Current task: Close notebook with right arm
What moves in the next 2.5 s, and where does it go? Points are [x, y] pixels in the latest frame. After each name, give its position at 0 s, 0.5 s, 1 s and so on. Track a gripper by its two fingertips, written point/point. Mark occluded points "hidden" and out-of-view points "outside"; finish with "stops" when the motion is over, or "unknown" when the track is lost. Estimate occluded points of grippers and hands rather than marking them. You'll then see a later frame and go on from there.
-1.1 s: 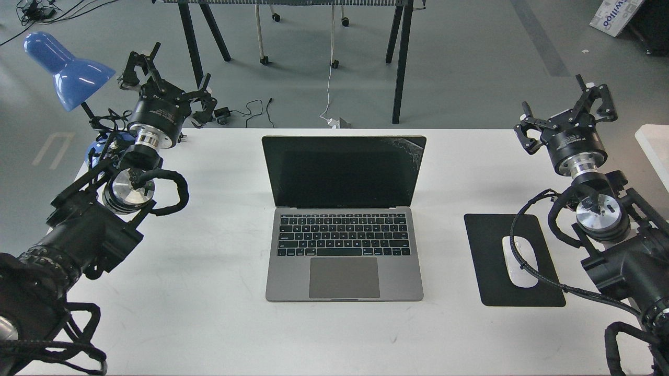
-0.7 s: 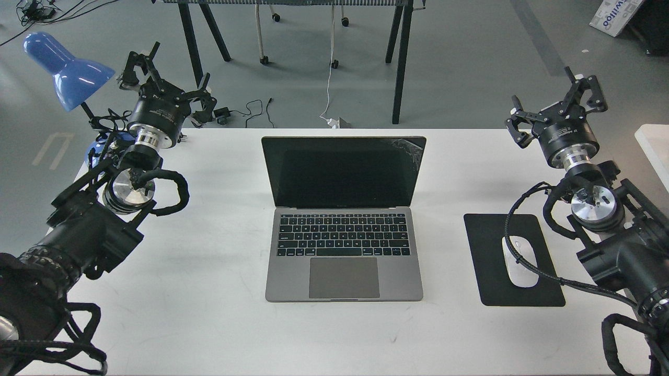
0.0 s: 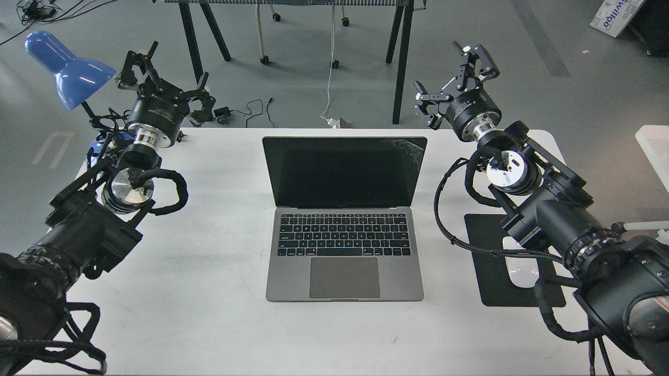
gray laptop: [344, 218] [344, 236] [343, 254] stops
robot's right gripper: [449, 47]/[415, 83] [435, 89]/[405, 128] [411, 176]/[394, 218] [406, 230]/[402, 270] [440, 155]/[421, 194] [584, 48]/[531, 81]

